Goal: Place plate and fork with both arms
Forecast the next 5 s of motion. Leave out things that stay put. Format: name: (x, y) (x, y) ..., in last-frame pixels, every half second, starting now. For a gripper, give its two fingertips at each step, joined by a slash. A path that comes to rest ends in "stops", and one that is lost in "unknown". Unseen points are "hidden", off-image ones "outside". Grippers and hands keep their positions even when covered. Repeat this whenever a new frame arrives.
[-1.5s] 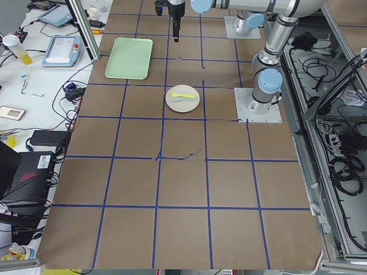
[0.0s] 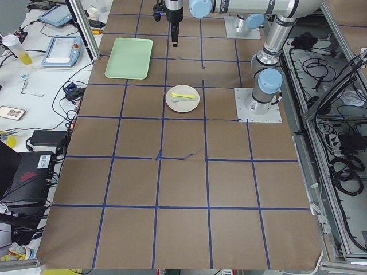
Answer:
round white plate: (182, 99) (182, 99) (182, 99) (183, 99) (183, 99) (183, 99) (176, 95) (167, 89) (149, 74) (131, 59) (128, 56)
yellow plastic fork: (182, 96) (182, 96) (182, 96) (182, 96) (183, 96) (183, 96) (177, 92) (172, 89) hidden hidden hidden
pale green spoon: (183, 100) (183, 100) (183, 100) (183, 100) (184, 100) (183, 100) (177, 96) (173, 93) hidden hidden hidden
robot's left gripper: (175, 47)/(176, 35) (175, 81)/(176, 68) (181, 107)/(181, 95) (186, 114)/(185, 106) (186, 113)/(186, 111) (185, 114)/(185, 113) (180, 112)/(180, 111) (170, 102)/(170, 101) (152, 86)/(152, 86) (136, 72)/(136, 71) (128, 63)/(128, 63)

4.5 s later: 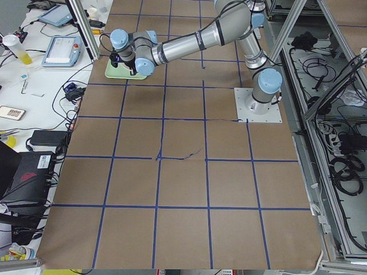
robot's left gripper: (136, 72)/(136, 71) (128, 63)/(128, 63) (128, 65)/(128, 64) (126, 66)/(126, 63) (129, 68)/(128, 56) (144, 73)/(144, 60) (160, 60)/(160, 48) (170, 49)/(170, 37) (173, 48)/(173, 36) stops
robot's right gripper: outside outside outside outside outside outside outside outside outside (152, 18)/(151, 10) (136, 39)/(136, 30)

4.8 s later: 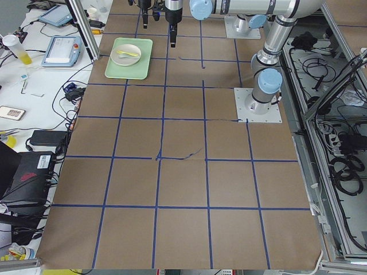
yellow plastic fork: (127, 53) (127, 53) (127, 53) (127, 53) (127, 53) (127, 53) (127, 54) (127, 54) (128, 49) (129, 45) (130, 40)
robot's right gripper: (144, 30)/(144, 21) (128, 44)/(131, 36) (126, 50)/(128, 42) (128, 53)/(130, 49) (131, 56)/(131, 52) (131, 56)/(132, 53) (131, 56)/(132, 54) (132, 57)/(132, 55) (133, 56)/(133, 55) (133, 52)/(133, 51) (135, 42)/(135, 41)

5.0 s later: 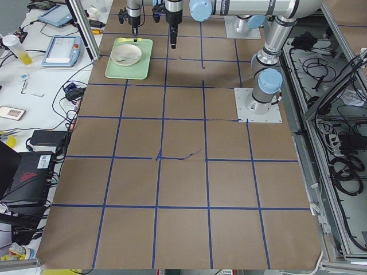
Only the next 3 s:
robot's right gripper: (135, 42)/(135, 41) (136, 42)/(136, 41) (137, 44)/(137, 43) (137, 46)/(137, 41) (138, 40)/(137, 32) (151, 16)/(150, 8) outside

